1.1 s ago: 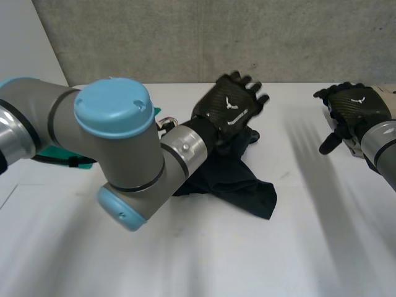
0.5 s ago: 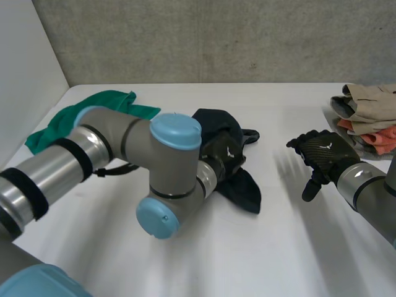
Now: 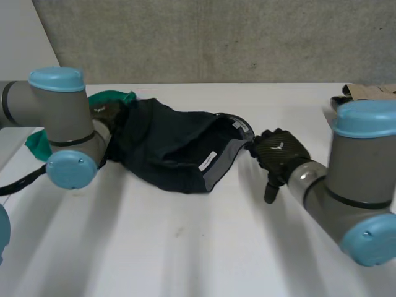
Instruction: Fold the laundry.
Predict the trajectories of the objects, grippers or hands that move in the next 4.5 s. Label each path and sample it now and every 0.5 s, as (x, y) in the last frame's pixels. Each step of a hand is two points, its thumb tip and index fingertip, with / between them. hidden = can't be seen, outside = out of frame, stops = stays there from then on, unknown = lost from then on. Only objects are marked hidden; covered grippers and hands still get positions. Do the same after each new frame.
black shorts: (176, 145) (171, 144) (173, 139) (193, 143) (205, 129) (204, 96) (203, 63) (200, 85) (216, 175) (225, 200)
left black-gloved robot hand: (120, 135)/(127, 115) (92, 154)/(101, 109) (107, 143)/(118, 113) (124, 118)/(132, 101) outside outside outside (119, 66)/(130, 49) (137, 214)/(152, 196) (139, 207)/(153, 189)
right black-gloved robot hand: (269, 200)/(246, 147) (195, 185)/(182, 154) (208, 145)/(199, 127) (274, 105)/(266, 87) outside outside outside (296, 74)/(285, 55) (300, 210)/(283, 191) (317, 228)/(296, 209)

